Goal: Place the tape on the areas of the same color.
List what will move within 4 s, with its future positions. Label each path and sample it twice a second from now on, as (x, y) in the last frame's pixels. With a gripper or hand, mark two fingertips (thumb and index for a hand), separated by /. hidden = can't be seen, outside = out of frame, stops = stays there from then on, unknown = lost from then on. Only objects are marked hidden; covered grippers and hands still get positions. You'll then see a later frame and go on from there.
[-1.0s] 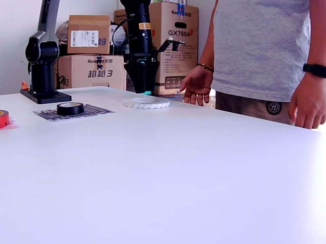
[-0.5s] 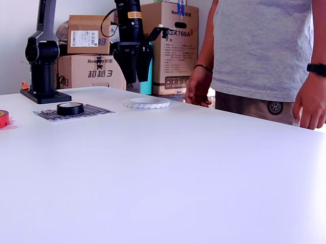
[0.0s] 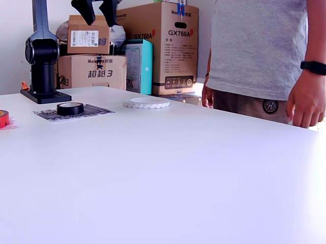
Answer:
black robot gripper: (90, 25)/(112, 26) outside outside outside outside (45, 0)/(75, 19) (44, 4)/(76, 35) (43, 9)/(76, 43) (44, 16)/(75, 50)
hand with bracelet on the left: (205, 101)/(205, 107) (204, 102)/(202, 106) (203, 103)/(199, 106) (197, 103)/(195, 105) (188, 102)/(186, 104) (187, 100)/(188, 104) (191, 98)/(194, 105) (183, 94)/(186, 103) (187, 94)/(188, 103)
hand with watch on the right: (289, 121)/(296, 128) (276, 115)/(283, 122) (264, 108)/(269, 117) (286, 112)/(293, 120) (308, 128)/(316, 134) outside outside outside outside

